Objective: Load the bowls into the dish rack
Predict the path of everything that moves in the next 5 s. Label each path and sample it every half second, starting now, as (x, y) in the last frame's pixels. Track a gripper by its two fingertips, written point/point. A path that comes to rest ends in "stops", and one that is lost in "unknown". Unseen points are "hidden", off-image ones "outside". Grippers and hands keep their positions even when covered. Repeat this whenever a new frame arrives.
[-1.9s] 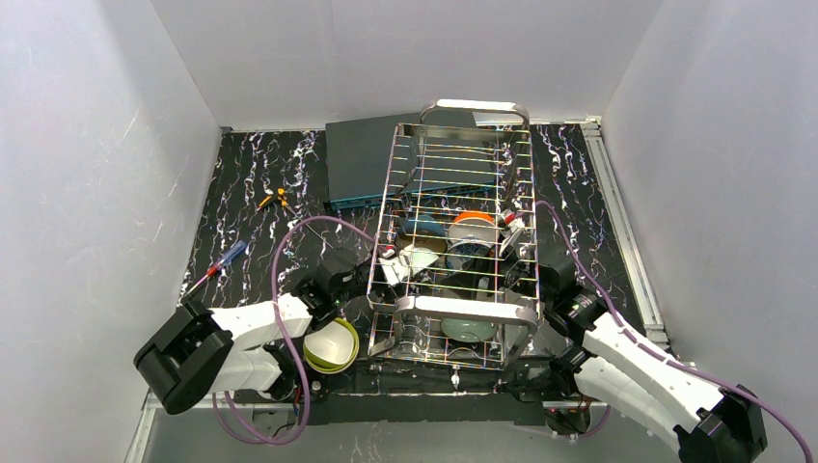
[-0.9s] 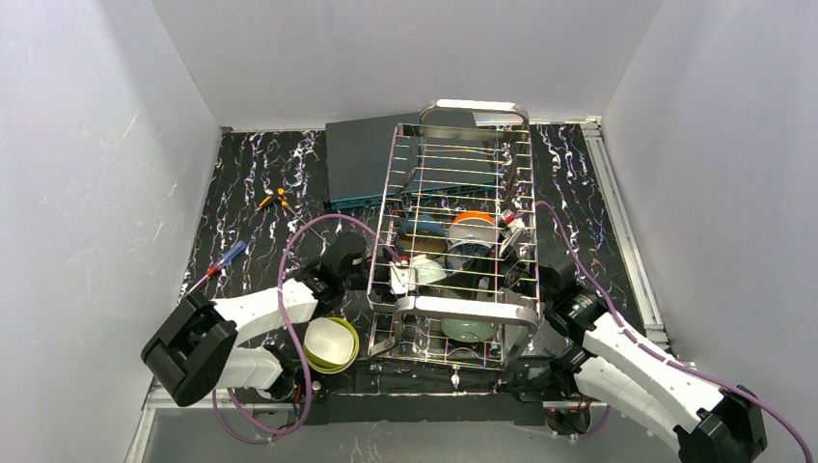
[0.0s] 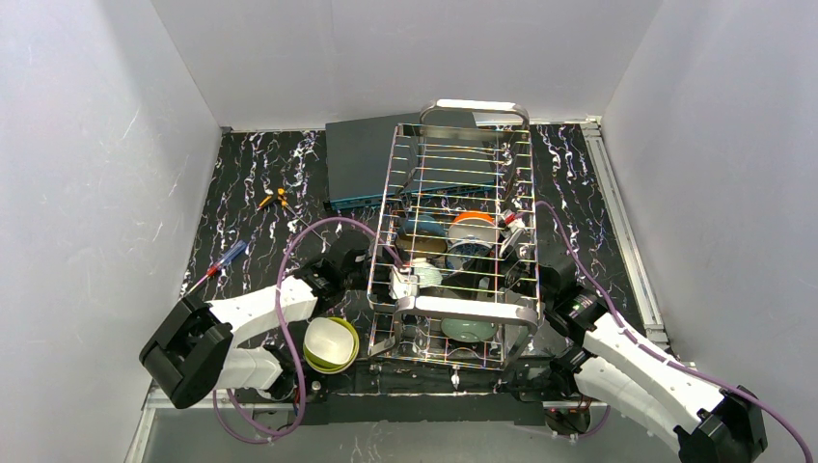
pale green bowl: (421, 274) (421, 274) (419, 272) (418, 262) (421, 256) (418, 264) (416, 268) (408, 260) (404, 261) (405, 261) (408, 270)
left gripper: (414, 265)/(413, 270) (415, 266)/(414, 271) (416, 267)/(415, 272) (411, 259)/(412, 264) (404, 246)/(414, 258) (393, 237)/(420, 268) (369, 233)/(407, 272) (316, 239)/(362, 282) (311, 245)/(364, 279) (375, 237)/(398, 275) (390, 252)/(395, 261)

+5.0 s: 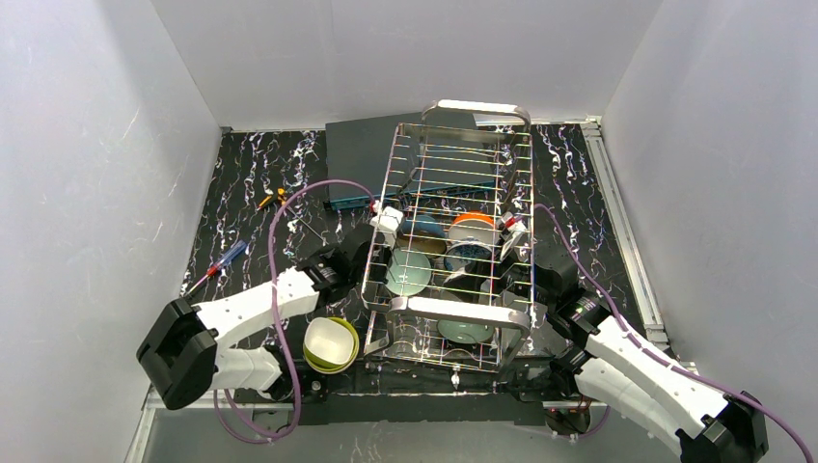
pale green bowl: (408, 271) (409, 268) (414, 265) (419, 261) (422, 263) (419, 269) stops
square lime bowl with white interior: (330, 342) (330, 342) (330, 342) (330, 342) (330, 342) (330, 342) (330, 342) (330, 342) (330, 342) (330, 339) (330, 318)
left gripper: (391, 253)/(395, 260) (391, 257)/(395, 262) (397, 258)/(401, 262) (403, 256)/(408, 260) (402, 254)/(412, 261) (376, 249)/(416, 279) (355, 252)/(392, 298) (334, 260)/(358, 317) (309, 276)/(324, 335) (318, 302)/(321, 335) (330, 307)/(326, 313)

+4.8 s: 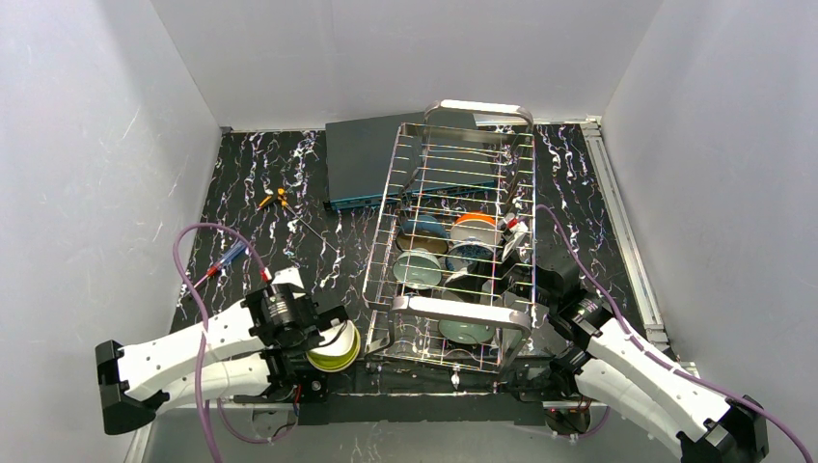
square lime bowl with white interior: (331, 338) (327, 278) (324, 218) (352, 164) (401, 133) (442, 194) (445, 228) (434, 243) (435, 245) (457, 256) (469, 256)
left gripper: (332, 322)/(327, 330) (325, 276)/(324, 278) (318, 229)/(320, 226) (336, 183)/(340, 178) (375, 149)/(380, 147) (430, 176)/(428, 181) (439, 199)/(434, 208) (429, 214)/(423, 223) (424, 175)/(421, 231) (408, 193)/(411, 235) (395, 197)/(410, 236)
right gripper: (469, 265)/(450, 284) (477, 266)/(460, 284) (485, 267)/(470, 285) (488, 267)/(474, 285) (489, 267)/(475, 285) (494, 266)/(479, 283) stops

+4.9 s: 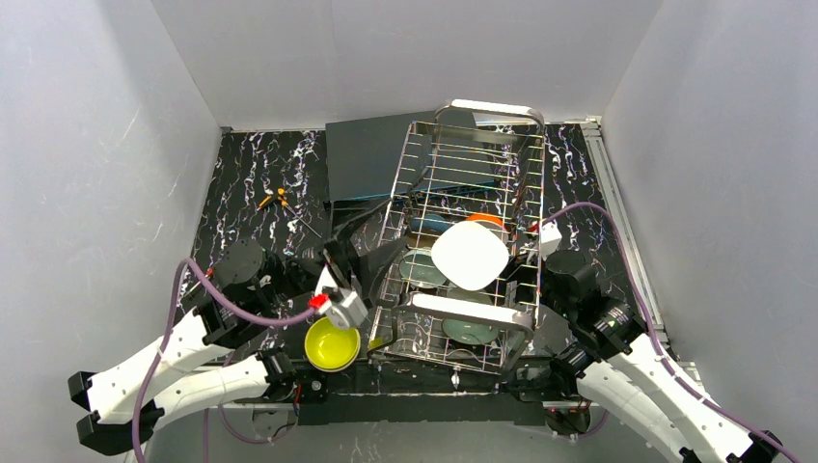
square lime bowl with white interior: (469, 256) (469, 256) (469, 256) (469, 256) (473, 261) (468, 265) (460, 245) (466, 228) (459, 222) (454, 215) (455, 209)
left gripper: (392, 198)/(408, 239) (413, 185)/(428, 215) (429, 191)/(439, 213) (437, 226)/(438, 244) (445, 241)/(450, 248) (446, 241)/(452, 246) (443, 214)/(449, 220) (453, 194)/(458, 200) (447, 186)/(452, 193) (441, 178)/(446, 187) (430, 166)/(448, 191)
right gripper: (496, 266)/(481, 283) (496, 266)/(481, 283) (496, 266)/(481, 283) (496, 266)/(481, 283) (502, 264)/(487, 285) (516, 260)/(502, 285) (561, 234)/(561, 276) (557, 194)/(523, 211) (515, 191)/(493, 217) (477, 190)/(466, 222) (473, 194)/(463, 214)

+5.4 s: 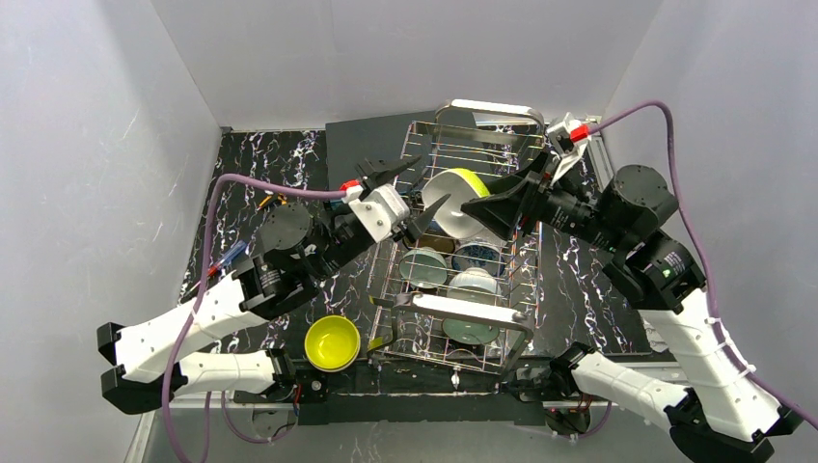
square lime bowl with white interior: (456, 203) (466, 195) (475, 187) (477, 196) (482, 213) (475, 214) (470, 207) (461, 182) (470, 189) (467, 210) (463, 223)
left gripper: (421, 156)/(450, 194) (402, 179)/(418, 217) (384, 203)/(386, 239) (419, 189)/(433, 210) (432, 187)/(456, 223) (461, 203)/(478, 223) (465, 203)/(474, 214) (457, 187)/(464, 194) (462, 186)/(469, 197) (463, 182)/(472, 247) (438, 175)/(452, 249)
right gripper: (469, 198)/(460, 207) (481, 183)/(474, 190) (492, 168)/(487, 173) (492, 172)/(486, 177) (495, 180)/(488, 189) (487, 181)/(481, 189) (495, 162)/(474, 198) (518, 156)/(490, 209) (542, 153)/(503, 202) (562, 152)/(516, 189) (563, 155)/(515, 188)

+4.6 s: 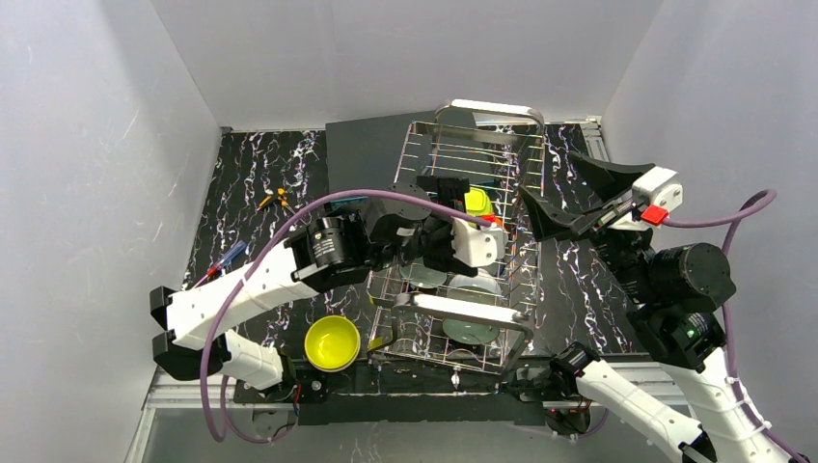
round yellow-green bowl: (332, 344) (332, 344) (332, 344) (332, 344) (332, 343) (333, 336) (333, 321) (323, 277) (336, 252) (374, 262) (397, 268)
round white bowl: (332, 348) (332, 348) (332, 348) (332, 348) (333, 346) (334, 338) (336, 329) (337, 325) (337, 325) (337, 325) hidden
left gripper: (463, 180)/(473, 265) (428, 173)/(444, 243) (386, 222)/(394, 286) (343, 272)/(344, 329) (345, 308)/(326, 345) (347, 321)/(338, 335) (347, 315)/(340, 323) (340, 278)/(333, 284) (351, 254)/(344, 260) (381, 259)/(376, 266) (405, 265)/(402, 273)
right gripper: (567, 152)/(519, 185) (561, 156)/(514, 189) (555, 161)/(509, 194) (548, 165)/(505, 198) (548, 169)/(503, 201) (546, 172)/(501, 202) (543, 173)/(500, 203) (532, 172)/(493, 205) stops

